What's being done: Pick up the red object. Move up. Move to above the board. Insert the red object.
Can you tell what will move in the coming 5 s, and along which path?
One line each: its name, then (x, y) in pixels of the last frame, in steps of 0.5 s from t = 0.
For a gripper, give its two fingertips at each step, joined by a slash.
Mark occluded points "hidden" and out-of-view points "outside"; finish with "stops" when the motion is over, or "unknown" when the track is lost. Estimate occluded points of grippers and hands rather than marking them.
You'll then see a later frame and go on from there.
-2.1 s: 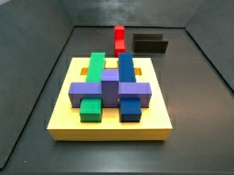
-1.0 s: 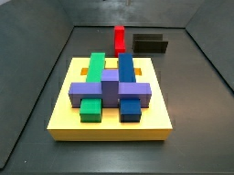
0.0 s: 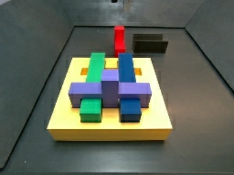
red three-legged block: (120, 43) (120, 43) (120, 43) (120, 43) (120, 43) (120, 43) (120, 41) (120, 40) (120, 41) (121, 28) (123, 8)
robot gripper: (127, 11)/(114, 2) (126, 23)/(120, 12) (124, 31)/(121, 19) (122, 36)/(120, 23) (120, 40)/(119, 27) (119, 42)/(119, 30) (119, 37)/(119, 31) (120, 36)/(120, 30) (120, 36)/(120, 31) (121, 22)/(121, 17) (121, 4)/(121, 0)

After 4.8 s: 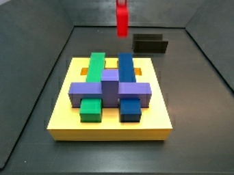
red three-legged block: (122, 14) (124, 0) (129, 1) (130, 0) (124, 0) (117, 0) (113, 1) (114, 11) (113, 29) (112, 41) (113, 44)
robot gripper: (121, 4)/(121, 0) outside outside outside outside outside outside outside outside (122, 32)/(103, 33) (123, 36)/(104, 36)

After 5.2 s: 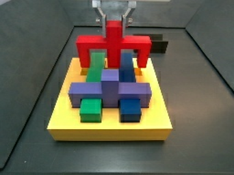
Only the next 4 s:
red three-legged block: (114, 45) (114, 45) (112, 45) (110, 46) (109, 52) (111, 54) (111, 54) (111, 57) (112, 62)
robot gripper: (124, 37)/(104, 37) (124, 37)/(104, 37) (122, 37)/(102, 37) (120, 39)/(101, 39) (119, 45)/(101, 45) (120, 47)/(102, 47) (120, 48)/(102, 48) (120, 51)/(103, 51) (120, 57)/(103, 56)

